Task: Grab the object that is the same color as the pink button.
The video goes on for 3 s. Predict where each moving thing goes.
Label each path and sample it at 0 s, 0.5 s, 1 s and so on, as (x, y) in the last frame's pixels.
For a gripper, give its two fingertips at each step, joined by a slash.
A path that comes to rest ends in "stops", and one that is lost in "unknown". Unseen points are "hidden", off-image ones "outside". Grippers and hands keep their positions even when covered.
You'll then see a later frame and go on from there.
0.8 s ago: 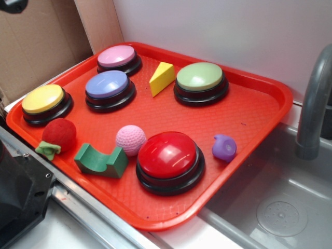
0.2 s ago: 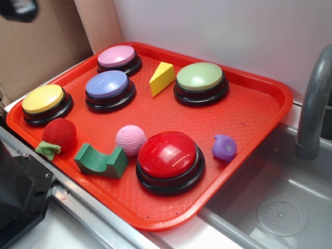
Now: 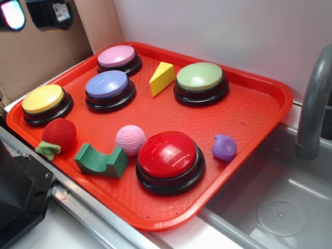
pink dimpled ball: (131, 141) (131, 141) (131, 141) (131, 141) (131, 141) (130, 133) (129, 95)
robot's right gripper: (22, 36)/(58, 34) (74, 82)/(121, 66) (110, 118)/(153, 101) (116, 136)/(158, 122) (113, 152)/(156, 141) (120, 152)/(150, 144) (125, 102)/(151, 101)

